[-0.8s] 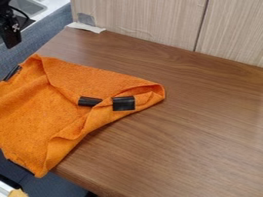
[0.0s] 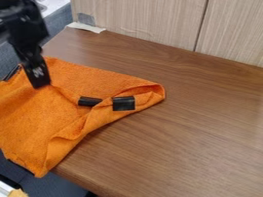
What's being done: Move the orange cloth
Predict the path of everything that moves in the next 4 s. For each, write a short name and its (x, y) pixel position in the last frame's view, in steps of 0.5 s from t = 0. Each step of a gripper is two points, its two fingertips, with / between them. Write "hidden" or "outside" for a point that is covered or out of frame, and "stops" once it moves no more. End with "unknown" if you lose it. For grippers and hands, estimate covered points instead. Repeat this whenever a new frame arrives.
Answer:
orange cloth: (62, 107) (62, 107) (62, 107) (67, 104) (102, 100) (127, 100) (131, 101) stops
black robot gripper: (42, 86)/(42, 68) (51, 121)/(51, 99) (48, 134)/(50, 115) (57, 127)/(57, 117) (93, 120)/(92, 112) (118, 117)/(116, 110) (119, 111)/(116, 98) (117, 100)/(111, 81) (113, 85)/(106, 65)

